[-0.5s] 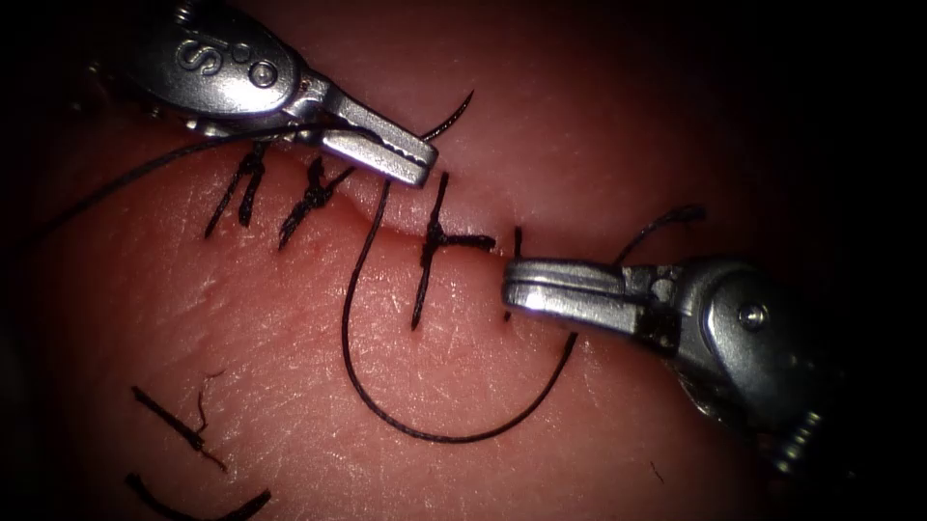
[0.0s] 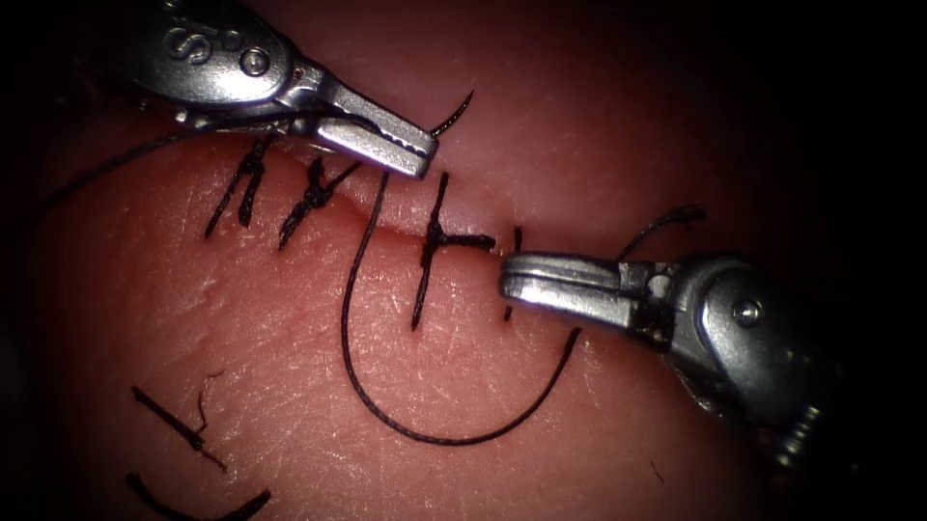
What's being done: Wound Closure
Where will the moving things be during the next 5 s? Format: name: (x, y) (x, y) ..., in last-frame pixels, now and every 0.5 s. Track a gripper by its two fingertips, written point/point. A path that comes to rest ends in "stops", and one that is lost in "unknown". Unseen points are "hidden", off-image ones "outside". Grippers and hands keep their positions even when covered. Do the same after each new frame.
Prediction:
black suture thread: (361, 258) (396, 255) (432, 253) (484, 243) (490, 232) (523, 229) (491, 206) (468, 206) (456, 242) (460, 285) (477, 288)
left gripper: (433, 146)/(424, 168) (505, 133)/(495, 158) (578, 120)/(566, 148) (649, 124)/(639, 155) (637, 133)/(627, 159) (605, 151)/(595, 176) (577, 204)/(568, 224) (565, 235)/(556, 257) (545, 266)/(533, 294) (554, 310)/(541, 336) (576, 311)/(565, 337)
right gripper: (504, 265)/(501, 287) (472, 257)/(469, 278) (440, 249)/(436, 269) (353, 250)/(349, 269) (327, 237)/(322, 259) (400, 237)/(393, 260) (513, 175)/(495, 202) (603, 132)/(552, 180) (612, 188)/(541, 242) (658, 211)/(600, 254) (662, 239)/(614, 273)

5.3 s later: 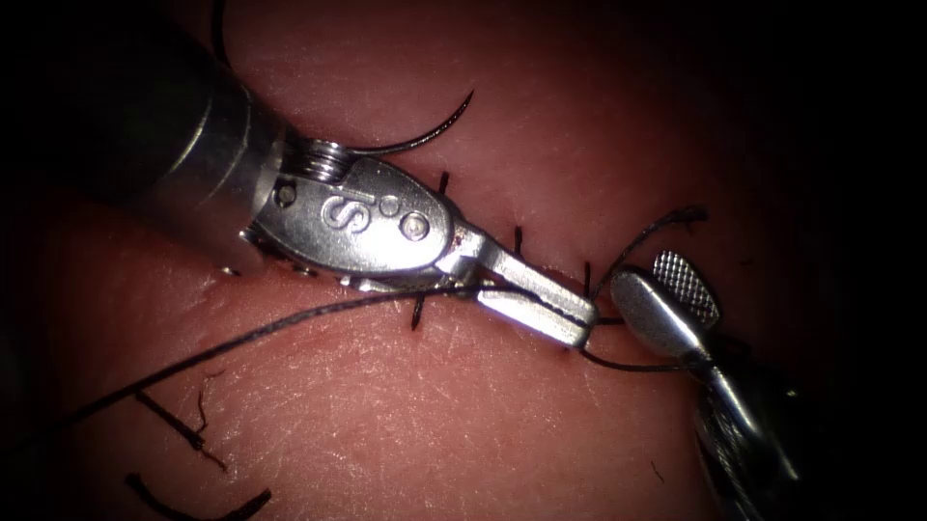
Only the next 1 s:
right gripper: (662, 253)/(618, 274) (658, 224)/(629, 238) (655, 194)/(639, 202)

